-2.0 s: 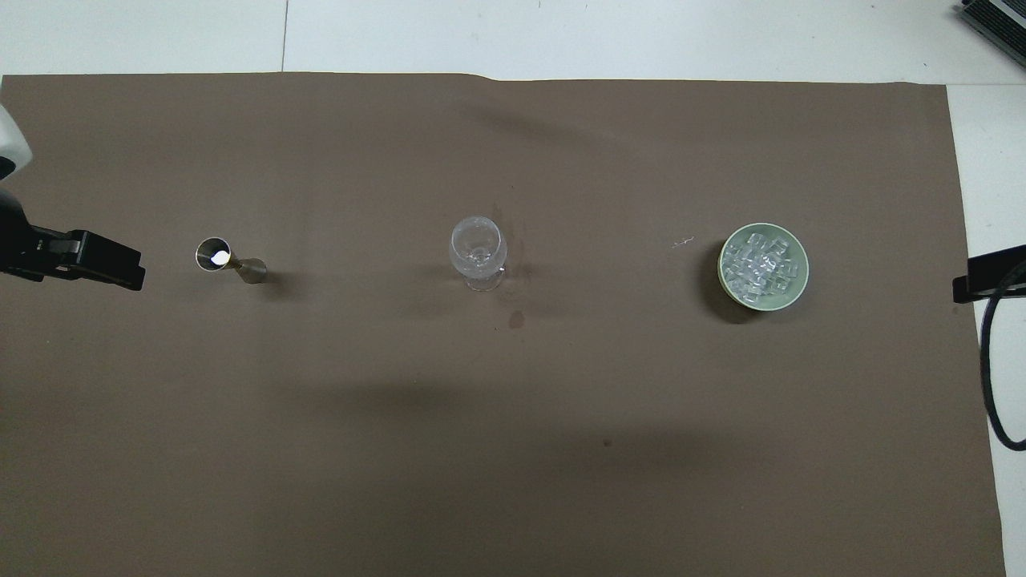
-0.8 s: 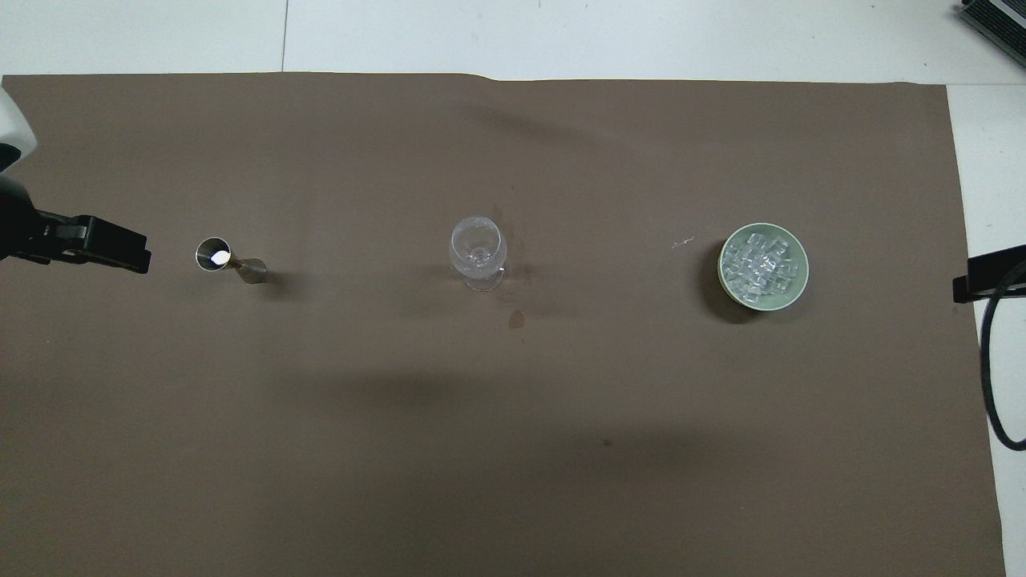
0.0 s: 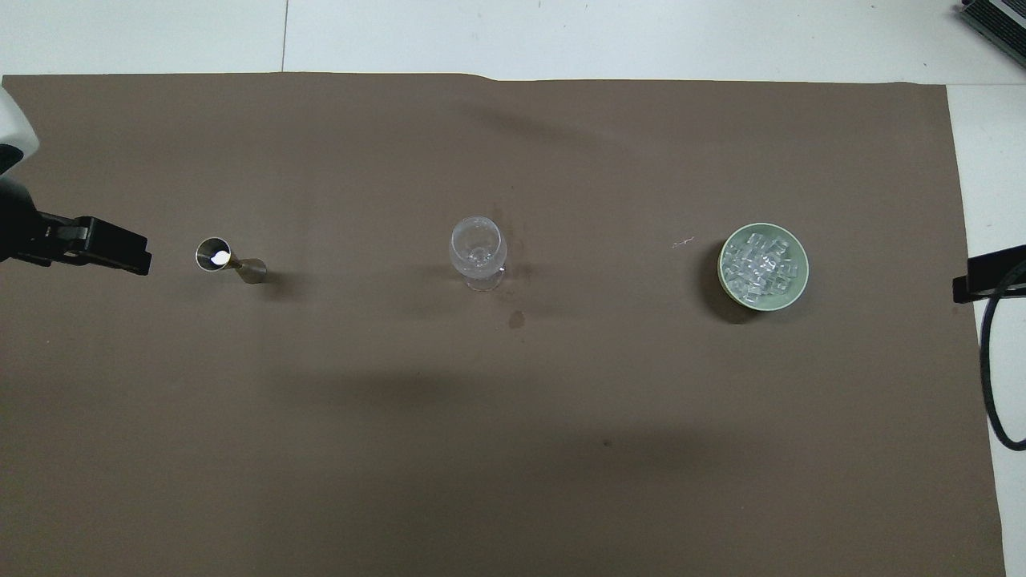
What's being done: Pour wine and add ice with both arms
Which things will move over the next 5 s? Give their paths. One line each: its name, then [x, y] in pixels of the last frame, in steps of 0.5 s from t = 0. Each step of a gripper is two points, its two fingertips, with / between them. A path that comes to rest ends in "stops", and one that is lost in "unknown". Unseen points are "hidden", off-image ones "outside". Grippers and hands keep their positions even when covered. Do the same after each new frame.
robot's left gripper: [142, 262]/[50, 255] [142, 267]/[50, 268] [151, 268]/[62, 273] [168, 268]/[82, 284] [195, 265]/[116, 295] [195, 256]/[131, 304] [182, 241]/[137, 301] [173, 234]/[141, 297] [179, 230]/[158, 291] [188, 231]/[173, 290] [196, 231]/[185, 287]

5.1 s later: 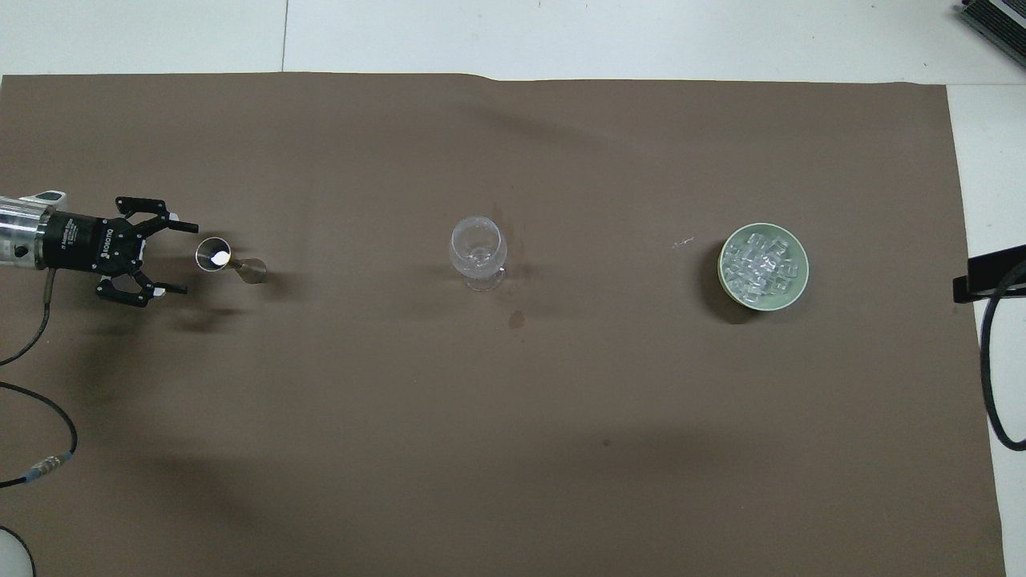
robot's left gripper: [197, 231]/[186, 287] [207, 226]/[197, 282] [225, 234]/[217, 290] [228, 232]/[221, 290] [232, 234]/[227, 291] [236, 234]/[231, 289] [240, 241]/[238, 279] [240, 241]/[238, 275] [240, 243]/[238, 272] stops

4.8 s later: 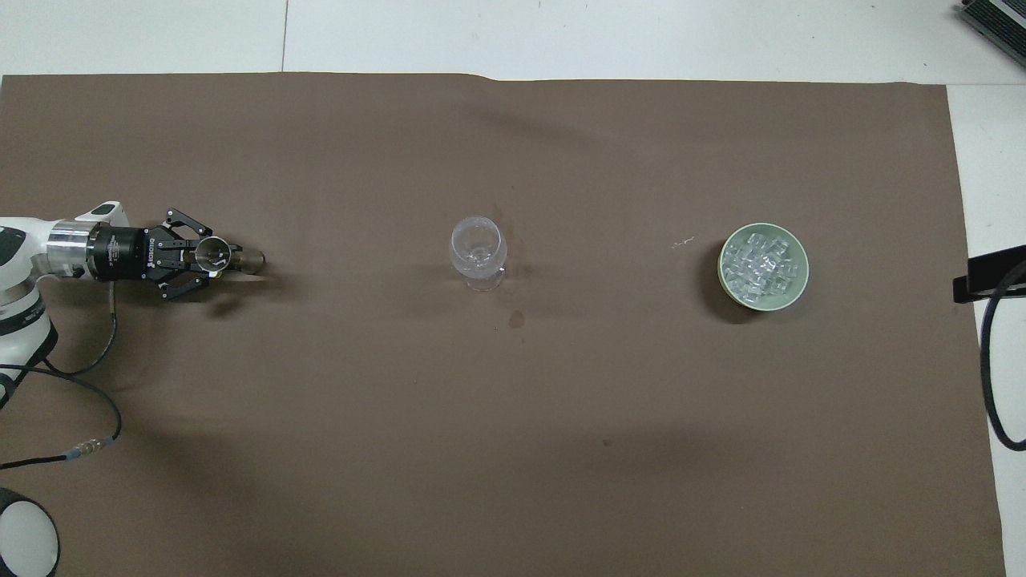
steel jigger: [228, 256] [228, 256] [222, 251] [210, 240] [202, 229] [214, 212] [240, 195] [278, 181] [320, 175] [367, 185] [389, 193]
robot's left gripper: [240, 250]/[239, 266] [239, 251]/[238, 266] [236, 246]/[234, 261] [227, 237]/[225, 253] [217, 225]/[215, 242] [229, 209]/[226, 227] [254, 193]/[251, 211] [293, 178]/[290, 197] [328, 171]/[325, 189] [373, 182]/[371, 200] [406, 190]/[406, 207]

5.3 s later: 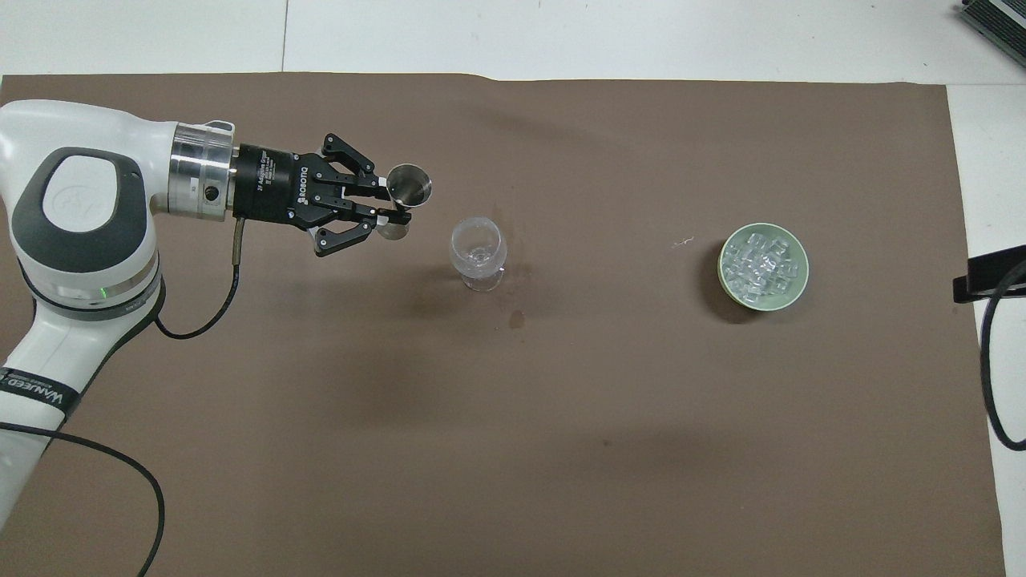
steel jigger: [402, 199] [428, 204] [437, 216] [444, 220] [449, 218] [450, 212] [450, 214] [454, 222] [455, 227] stops
robot's left gripper: [408, 197]/[408, 215] [430, 201]/[430, 218] [435, 216]/[434, 233] [441, 221]/[440, 237] [437, 220]/[436, 236] [437, 209]/[436, 226] [429, 208]/[428, 224] [440, 218]/[437, 234] [439, 220]/[437, 236] [436, 222]/[433, 237] [432, 225]/[429, 240]

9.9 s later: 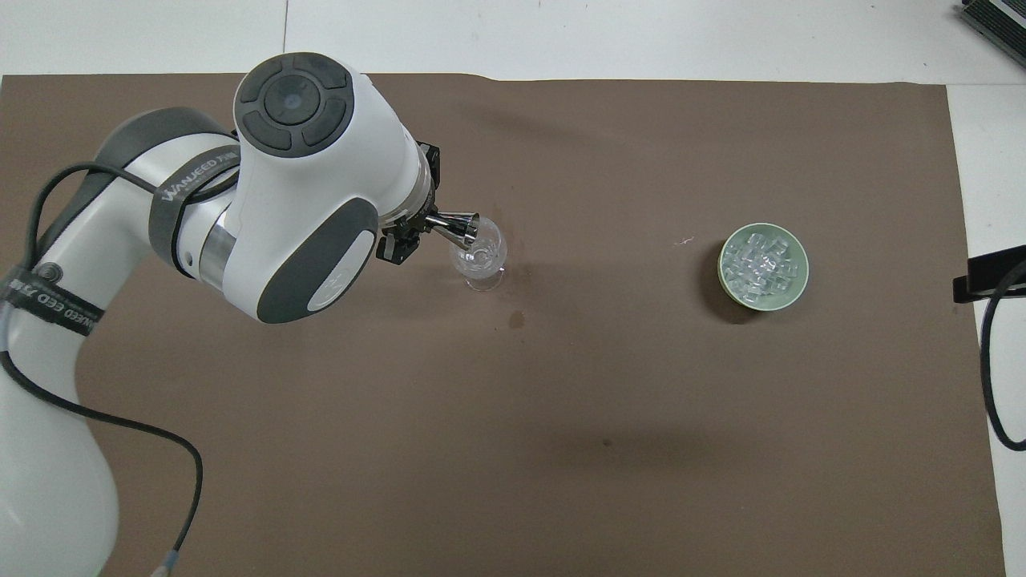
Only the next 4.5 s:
steel jigger: [455, 228] [451, 224] [452, 224] [454, 226] [454, 226] [458, 240] [399, 233] [322, 224] [275, 226] [250, 239]
robot's left gripper: [425, 206]/[419, 222] [425, 205]/[419, 221] [427, 206]/[421, 222] [428, 207]/[423, 222] [435, 207]/[430, 223] [436, 225]/[430, 240] [394, 227]/[388, 243] [325, 220]/[318, 236] [286, 225]/[280, 240] [257, 243]/[251, 257]
robot's right gripper: outside/[966, 291] outside/[966, 291] outside/[966, 291] outside/[966, 291] outside/[966, 291] outside/[966, 291] outside/[968, 299] outside/[989, 316] outside/[982, 308] outside/[940, 293]

